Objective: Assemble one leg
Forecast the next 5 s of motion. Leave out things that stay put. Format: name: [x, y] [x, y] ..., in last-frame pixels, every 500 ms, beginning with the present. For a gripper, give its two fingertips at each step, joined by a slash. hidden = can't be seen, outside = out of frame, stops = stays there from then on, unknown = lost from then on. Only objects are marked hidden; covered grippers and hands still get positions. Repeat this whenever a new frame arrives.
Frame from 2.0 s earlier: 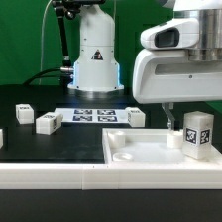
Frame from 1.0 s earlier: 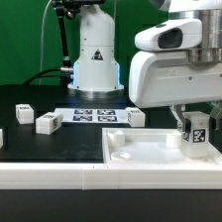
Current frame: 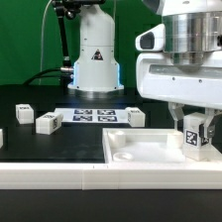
gripper: [186, 132]/[203, 136] [185, 131]/[204, 136] [181, 130]/outside [187, 129]/outside [183, 133]/outside [192, 132]/[216, 131] [189, 133]/[209, 133] [186, 132]/[205, 135] [187, 130]/[201, 135] [180, 129]/[215, 137] [180, 131]/outside

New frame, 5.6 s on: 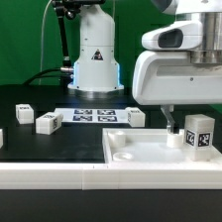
gripper: [179, 133]/[220, 131] [188, 133]/[211, 132] [186, 133]/[206, 133] [187, 132]/[207, 134] [191, 131]/[205, 135] [186, 129]/[210, 137] [180, 130]/outside [181, 131]/outside [181, 132]/outside [185, 133]/[216, 131] [191, 132]/[209, 131]

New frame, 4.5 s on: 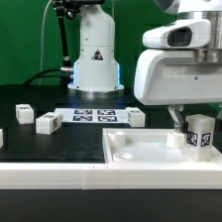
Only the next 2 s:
white table leg with tags: [199, 138] [199, 138] [197, 138] [188, 137] [184, 137]
white square tabletop: [160, 152] [159, 152] [158, 151] [150, 149] [146, 149]
gripper: [185, 133]/[216, 131] [191, 132]/[209, 131] [190, 132]/[210, 133] [179, 129]/[199, 133] [168, 128]/[201, 135]

